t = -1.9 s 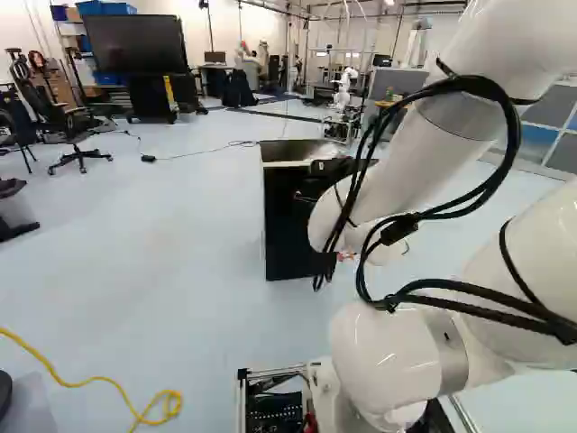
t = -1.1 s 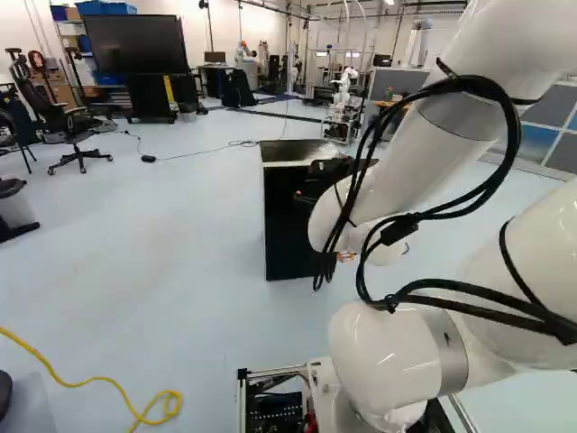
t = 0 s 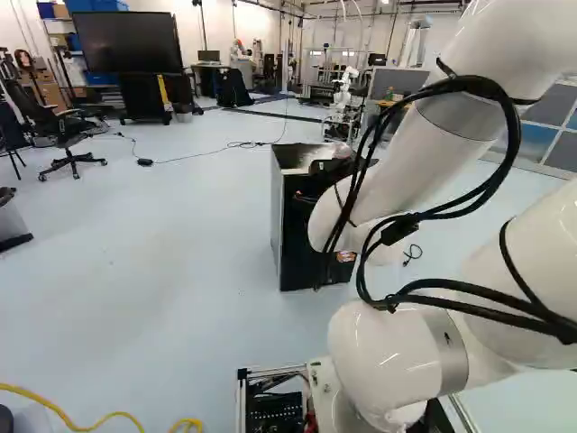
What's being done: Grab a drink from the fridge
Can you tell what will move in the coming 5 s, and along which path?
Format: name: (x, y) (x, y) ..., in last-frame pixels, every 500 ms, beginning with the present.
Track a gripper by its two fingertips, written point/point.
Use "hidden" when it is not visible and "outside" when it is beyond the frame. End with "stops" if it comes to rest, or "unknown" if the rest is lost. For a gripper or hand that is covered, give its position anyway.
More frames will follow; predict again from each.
black mini fridge door: (327, 229) (336, 230) (345, 231) (351, 233) stops
robot's right gripper: (298, 194)/(338, 193) (298, 194)/(338, 193) (298, 194)/(338, 193) (298, 194)/(338, 193) (298, 194)/(338, 193) (298, 192)/(338, 192) (295, 182)/(334, 183) (291, 179)/(330, 182) (288, 183)/(325, 187) (288, 185)/(323, 190) (291, 179)/(325, 188)

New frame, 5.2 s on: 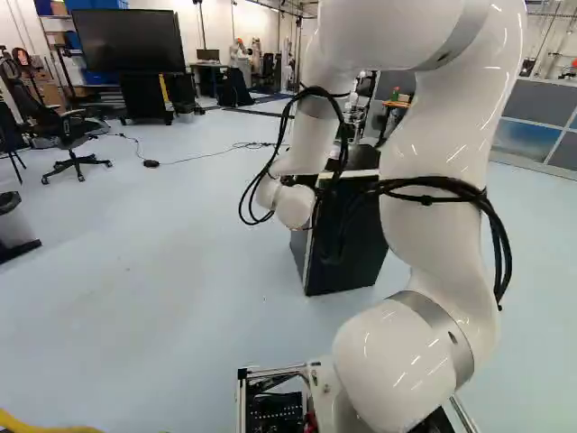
black mini fridge door: (354, 234) (354, 234) (354, 234) (354, 234) (354, 234) (354, 234) (354, 234) (354, 234) (358, 239) (367, 250) (374, 256)
robot's right gripper: (294, 177)/(327, 187) (302, 177)/(333, 190) (310, 182)/(339, 198) (314, 188)/(342, 204) (314, 184)/(342, 201) (314, 183)/(342, 200) (317, 183)/(344, 200) (321, 182)/(347, 200) (329, 187)/(357, 206) (341, 195)/(370, 215) (355, 204)/(386, 226)

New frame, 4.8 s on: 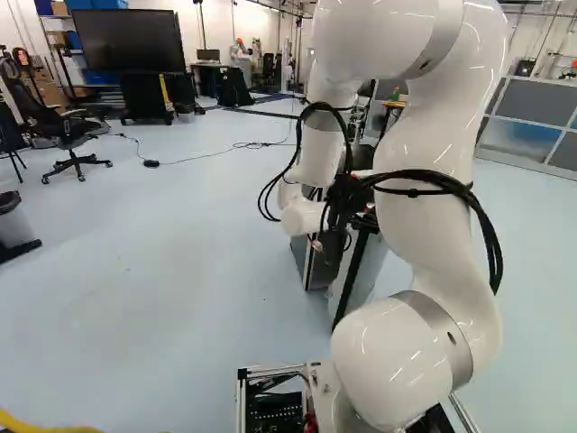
black mini fridge door: (371, 254) (377, 258) (386, 262) (396, 266) (404, 268) (411, 269) (419, 270) (421, 270) (424, 269) (430, 267) (436, 265)
robot's right gripper: (349, 200)/(380, 221) (363, 209)/(396, 233) (380, 219)/(415, 246) (400, 229)/(438, 259) (425, 236)/(462, 271) (447, 240)/(481, 280) (454, 242)/(485, 283) (459, 243)/(488, 284) (460, 240)/(487, 280) (462, 233)/(485, 272) (476, 229)/(493, 267)

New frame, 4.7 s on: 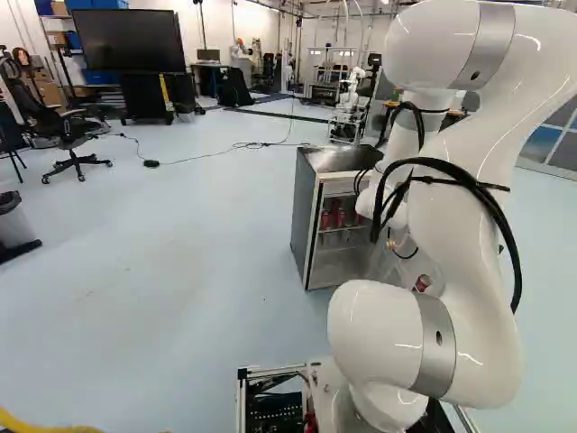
black mini fridge door: (433, 266) (438, 264) (443, 261) stops
robot's right gripper: (467, 231)/(487, 269) (483, 229)/(498, 267) (497, 225)/(509, 263) (497, 221)/(512, 258) (480, 213)/(508, 248) (455, 205)/(492, 235) (429, 195)/(468, 218) (404, 192)/(443, 208) (380, 194)/(417, 205) (358, 199)/(392, 206) (340, 205)/(372, 207)

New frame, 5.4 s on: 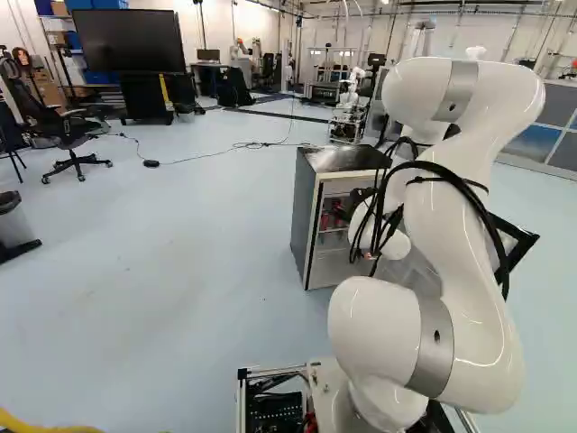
robot's right gripper: (338, 208)/(368, 211) (335, 212)/(364, 214) (332, 215)/(359, 216) (330, 220)/(357, 221) (328, 220)/(354, 221) (327, 216)/(353, 216) stops

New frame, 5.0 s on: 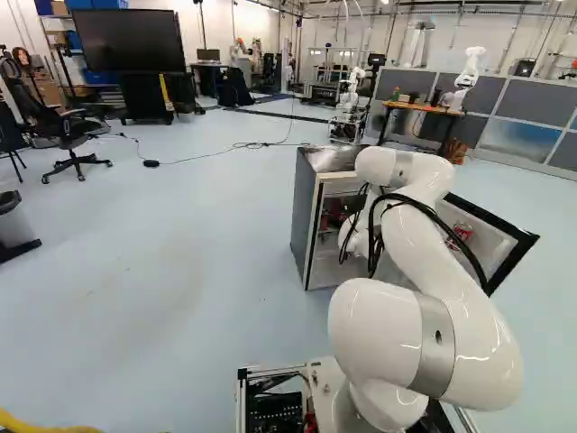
red soda can: (340, 217) (340, 217) (340, 217) (340, 217) (342, 214) (343, 214) (346, 214) (350, 214) (353, 214) (356, 213) (360, 211)
robot's right gripper: (330, 215)/(355, 216) (330, 215)/(353, 215) (329, 214)/(353, 214) (335, 213)/(345, 212) (336, 209)/(345, 209) (337, 210)/(346, 210) (340, 212)/(349, 212) (344, 212)/(354, 212) (348, 211)/(359, 212) (351, 209)/(362, 210) (354, 207)/(366, 208)

